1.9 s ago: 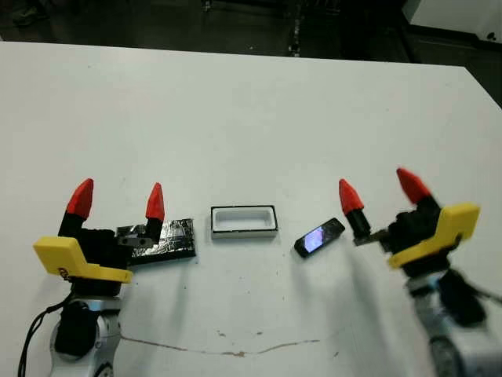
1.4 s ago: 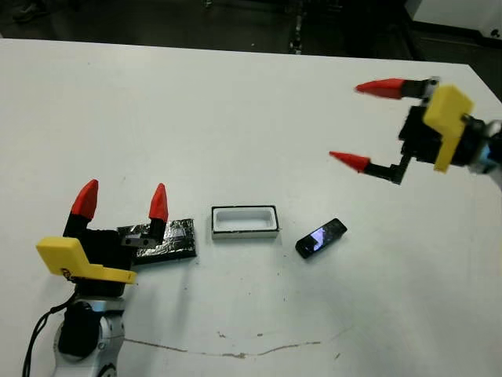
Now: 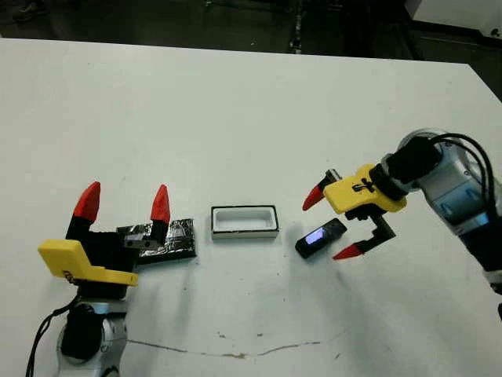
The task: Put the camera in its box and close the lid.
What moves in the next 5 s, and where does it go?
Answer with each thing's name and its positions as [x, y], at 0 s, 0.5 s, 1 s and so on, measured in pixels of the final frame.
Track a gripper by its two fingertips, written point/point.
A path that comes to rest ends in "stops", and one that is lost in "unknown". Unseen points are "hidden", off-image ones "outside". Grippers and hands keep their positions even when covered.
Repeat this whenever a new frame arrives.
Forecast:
small black camera: [320, 238] [320, 237] [319, 235] [317, 227] [300, 198] [284, 169] [256, 175] [249, 197] [245, 203] [245, 208] [248, 211]
right gripper: [333, 258]/[303, 210] [325, 262]/[299, 218] [310, 250]/[298, 223] [306, 242]/[299, 223] [288, 207]/[287, 188] [271, 173]/[275, 152] [241, 177]/[246, 159] [234, 200]/[237, 181] [230, 207]/[233, 188] [231, 213]/[233, 193] [234, 217]/[235, 197]

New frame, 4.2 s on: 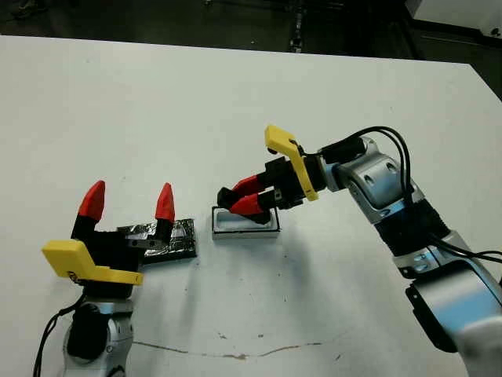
small black camera: [244, 206] [247, 209] [248, 212] [247, 214] [245, 217] stops
left gripper: [103, 181]/[168, 183] [103, 182]/[168, 185] [104, 183]/[169, 186] [104, 184]/[170, 187] [105, 185]/[170, 187] [106, 186]/[171, 188] [107, 186]/[173, 188] [103, 183]/[170, 186] [104, 150]/[172, 177] [133, 136]/[172, 191] [165, 167]/[174, 229]
right gripper: [229, 210]/[231, 191] [232, 214]/[234, 195] [235, 218]/[236, 198] [240, 220]/[239, 196] [244, 222]/[243, 194] [250, 218]/[248, 183] [262, 192]/[259, 137] [337, 154]/[375, 130] [361, 193]/[379, 187] [366, 201]/[372, 198] [366, 202]/[370, 199]

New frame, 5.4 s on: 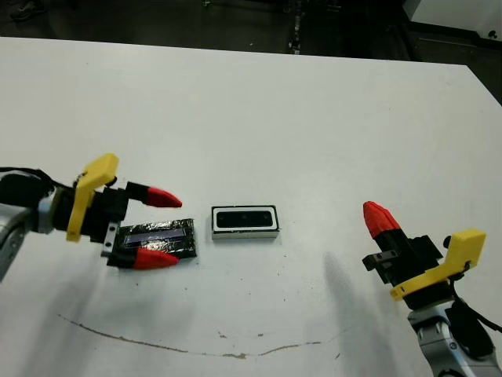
glossy black box lid: [155, 243] [155, 243] [155, 243] [155, 243] [155, 243] [155, 243] [155, 243] [152, 241] [149, 234] [191, 204] [209, 210]
left gripper: [182, 205]/[178, 260] [183, 212]/[185, 267] [180, 209]/[183, 264] [176, 211]/[179, 266] [172, 212]/[176, 266] [168, 213]/[170, 264] [162, 214]/[164, 260] [159, 222]/[159, 260] [155, 216]/[158, 251] [189, 188]/[203, 220] [206, 194]/[219, 227]
right gripper: [365, 203]/[369, 201] [361, 206]/[366, 204] [360, 207]/[365, 205] [360, 208]/[364, 206] [358, 209]/[363, 206] [357, 209]/[362, 207] [355, 210]/[360, 207] [354, 210]/[359, 207] [352, 210]/[357, 208] [348, 212]/[353, 210] [348, 213]/[352, 210]

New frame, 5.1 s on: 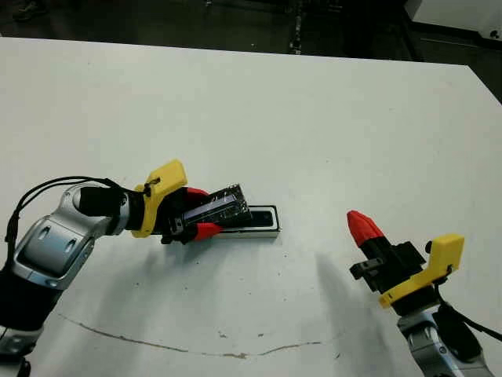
glossy black box lid: [213, 211] [215, 211] [221, 209] [227, 212] [232, 214] [236, 216] [243, 217] [250, 217] [254, 218] [253, 220] [248, 221]
left gripper: [209, 196]/[222, 229] [214, 194]/[225, 228] [221, 193]/[232, 227] [227, 196]/[237, 230] [233, 198]/[241, 232] [239, 199]/[246, 234] [245, 200]/[252, 235] [253, 200]/[260, 236] [258, 202]/[264, 237] [265, 202]/[269, 241] [276, 202]/[276, 249]

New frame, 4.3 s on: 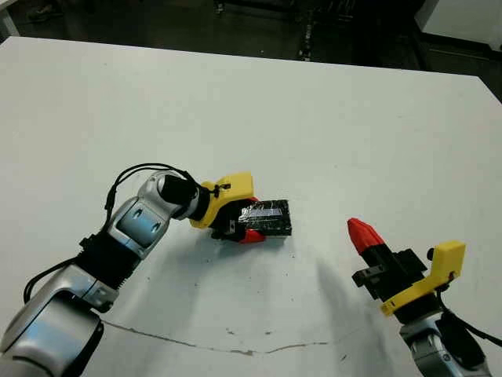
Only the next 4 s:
glossy black box lid: [255, 219] [250, 220] [246, 221] stops
left gripper: [260, 203]/[266, 238] [271, 202]/[273, 246] [283, 202]/[281, 254] [252, 198]/[255, 248] [211, 192]/[221, 240] [157, 171]/[174, 222] [141, 167]/[159, 206] [149, 176]/[164, 192] [154, 181]/[168, 183]
right gripper: [348, 220]/[353, 218] [348, 220]/[353, 218] [348, 220]/[352, 218] [347, 220]/[352, 217] [347, 219]/[351, 217] [344, 221]/[349, 218] [349, 212]/[354, 210] [359, 196]/[364, 193] [366, 186]/[370, 184]

